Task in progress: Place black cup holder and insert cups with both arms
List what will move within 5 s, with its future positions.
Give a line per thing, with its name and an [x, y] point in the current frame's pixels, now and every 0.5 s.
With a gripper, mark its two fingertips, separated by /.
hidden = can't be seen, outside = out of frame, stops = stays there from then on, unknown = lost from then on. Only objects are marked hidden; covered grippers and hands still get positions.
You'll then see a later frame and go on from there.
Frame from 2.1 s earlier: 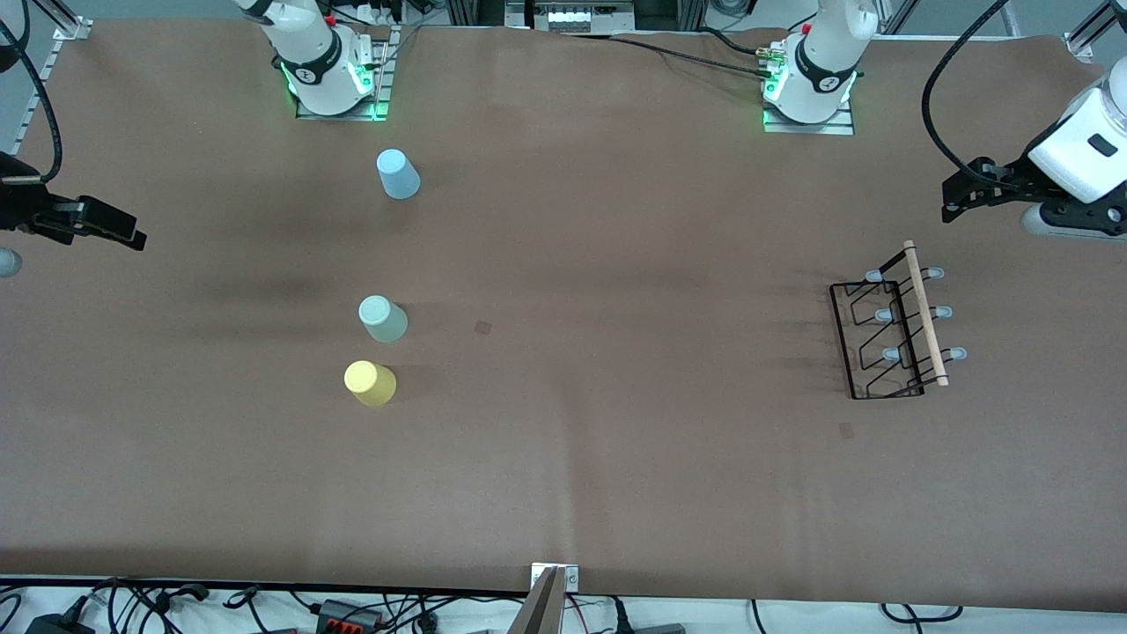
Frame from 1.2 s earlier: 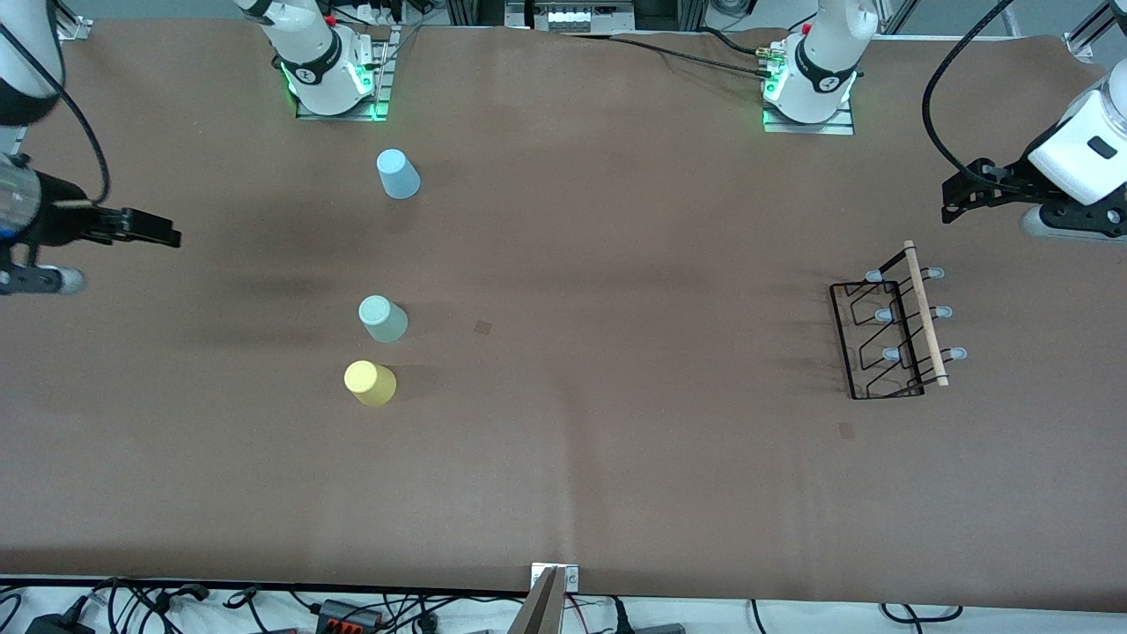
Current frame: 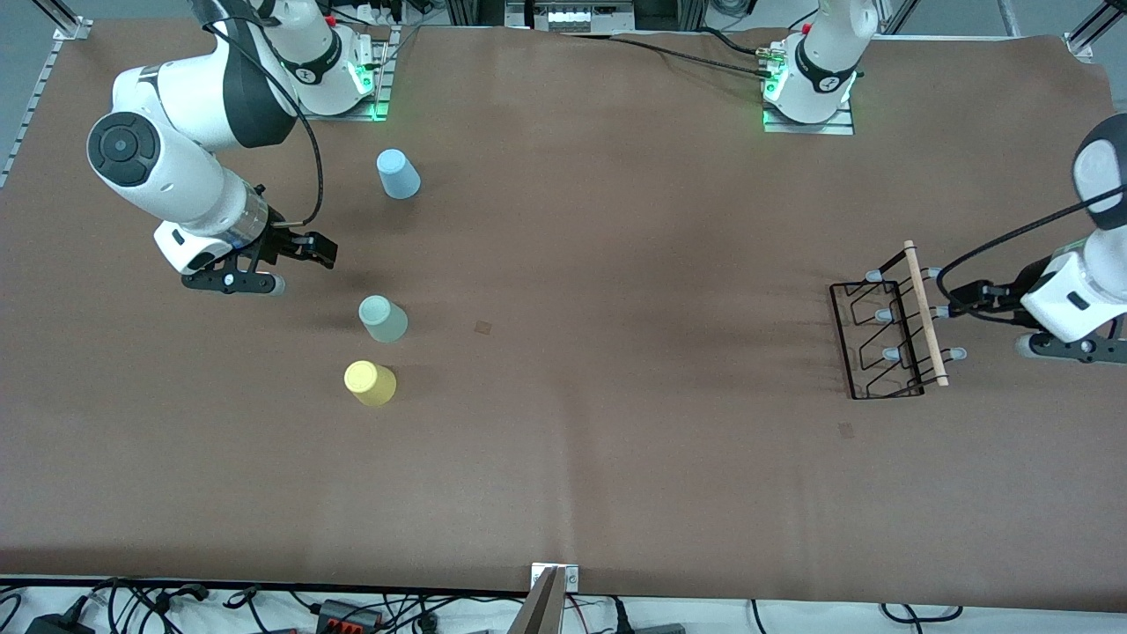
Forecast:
black wire cup holder with wooden handle: [894, 329] [894, 329] [894, 329] [895, 329] [896, 333] [854, 327] [758, 310] [640, 293] [586, 282] [576, 278] [576, 278]
pale green cup: [382, 319] [382, 319] [382, 319] [382, 319] [382, 319] [381, 320] [374, 317] [356, 292] [348, 266] stops
robot's left gripper: [952, 312]/[1013, 317] [931, 331]/[984, 332] [915, 338]/[962, 338] [917, 338]/[937, 338] [921, 339]/[931, 339] [901, 333]/[911, 335] [759, 313]/[768, 316] [637, 289]/[646, 291] [581, 286]/[590, 287] [567, 281]/[577, 283] [583, 293]/[619, 296]
robot's right gripper: [276, 260]/[328, 264] [276, 266]/[328, 270] [311, 283]/[359, 292] [343, 304]/[389, 308] [348, 307]/[393, 309] [354, 313]/[399, 314] [362, 317]/[394, 317] [324, 281]/[359, 279] [322, 258]/[359, 255] stops

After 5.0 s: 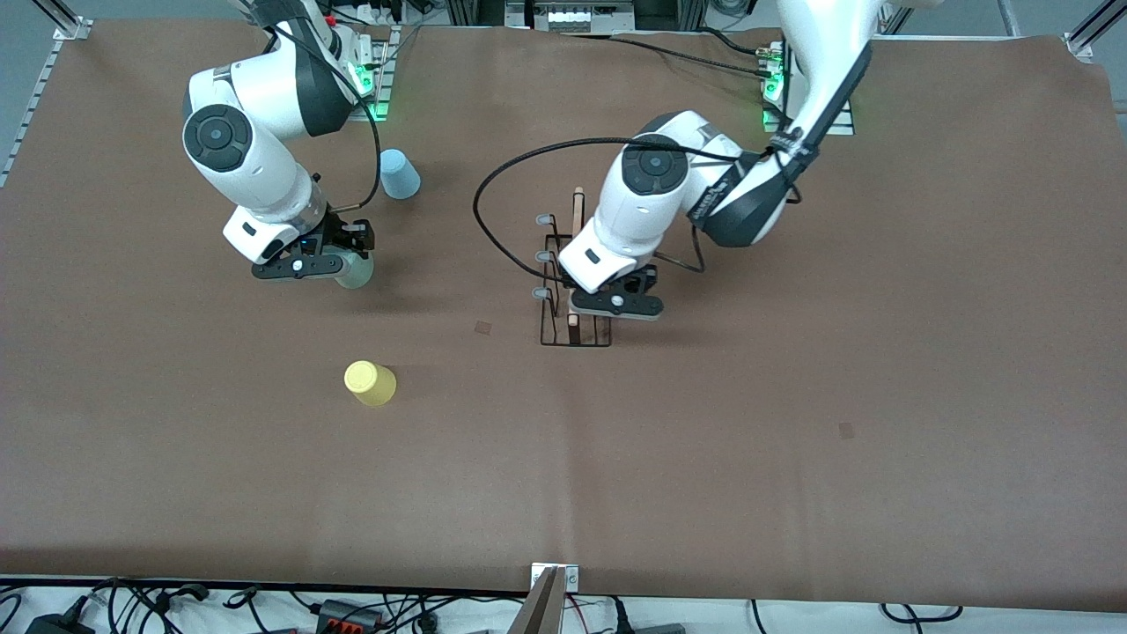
pale green cup: [352, 266] [412, 244] [521, 209] [539, 225] [546, 225] [546, 231] stops
robot's left gripper: [582, 292]/[618, 296] [704, 280]/[762, 293] [818, 258]/[883, 273] [939, 222]/[1008, 247] [968, 257]/[1038, 261] [944, 231]/[1016, 237] [937, 221]/[1008, 228] [936, 224]/[1006, 231] [930, 232]/[1000, 240] [927, 239]/[997, 247] [926, 241]/[995, 250]
robot's right gripper: [325, 258]/[362, 255] [390, 230]/[427, 235] [511, 191]/[545, 204] [524, 211]/[557, 223] [530, 207]/[563, 218] [521, 204]/[566, 221] [411, 268]/[462, 280] [314, 345]/[366, 337] [335, 376]/[383, 366] [340, 386]/[387, 375] [347, 389]/[380, 381]

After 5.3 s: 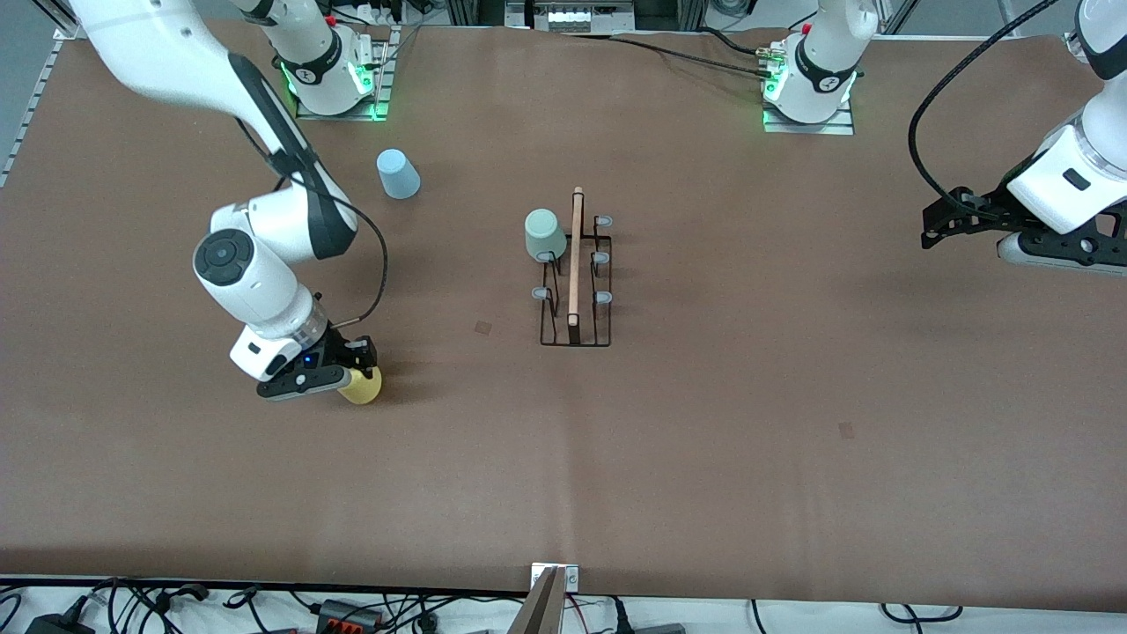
yellow cup: [357, 380] [423, 347] [489, 313] [543, 287] [545, 294] stops
robot's right gripper: [333, 384]/[368, 376] [420, 285]/[458, 293] [515, 268]/[548, 281] [520, 277]/[552, 290] [450, 274]/[497, 299] [201, 228]/[262, 247] [31, 204]/[102, 218] [64, 234]/[130, 246] [82, 231]/[149, 240] [93, 236]/[162, 242] [89, 238]/[158, 245]

